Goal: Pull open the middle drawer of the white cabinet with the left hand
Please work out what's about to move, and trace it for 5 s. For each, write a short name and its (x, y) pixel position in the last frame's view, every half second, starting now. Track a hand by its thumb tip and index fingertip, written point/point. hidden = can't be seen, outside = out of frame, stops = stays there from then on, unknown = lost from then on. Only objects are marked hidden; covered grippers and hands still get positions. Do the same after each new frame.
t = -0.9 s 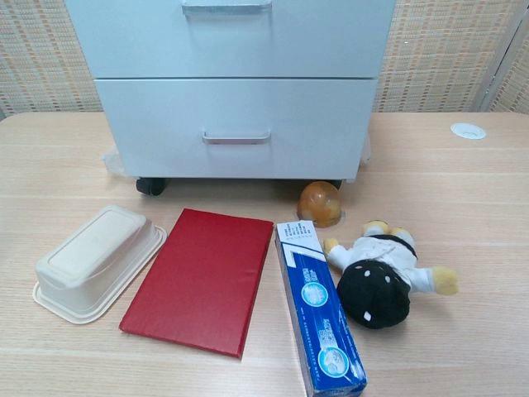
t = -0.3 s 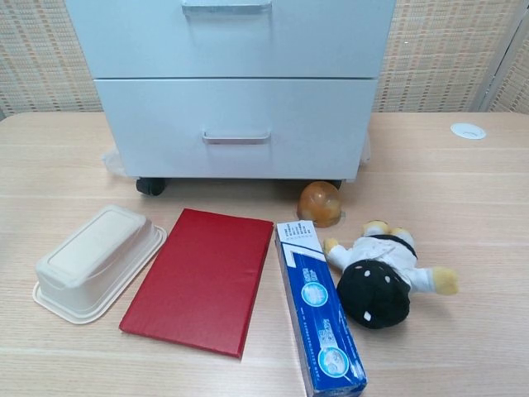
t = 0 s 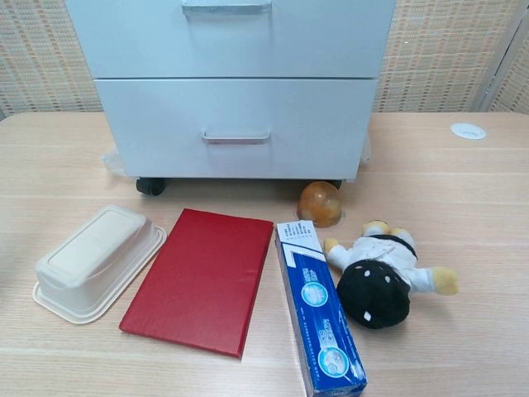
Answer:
white cabinet drawer: (231, 26) (231, 26) (231, 26) (231, 26) (231, 26) (231, 27) (230, 32) (228, 36) (227, 41) (225, 46) (223, 52)
left robot hand: outside (17, 53)/(63, 26) (114, 22)/(150, 0) (164, 11)/(192, 0) (181, 15)/(208, 1) (184, 18)/(211, 7) (177, 19)/(206, 12) (171, 22)/(201, 18) (164, 25)/(197, 23) (160, 28)/(197, 29) (155, 35)/(196, 36)

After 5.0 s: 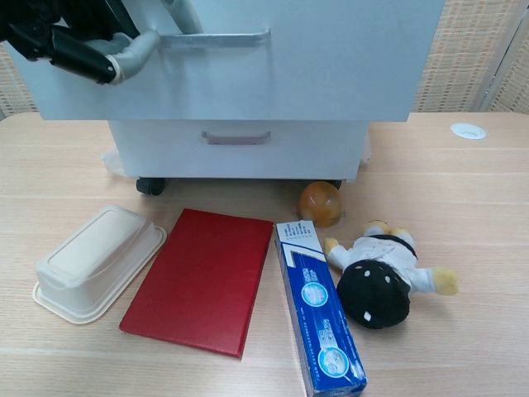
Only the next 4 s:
white cabinet drawer: (223, 52) (222, 56) (221, 60) (220, 65) stops
left robot hand: (155, 35)/(196, 36) (146, 40)/(189, 41) (141, 42)/(187, 46) (128, 47)/(179, 50) (99, 7)/(150, 14) (13, 3)/(45, 31) outside outside outside

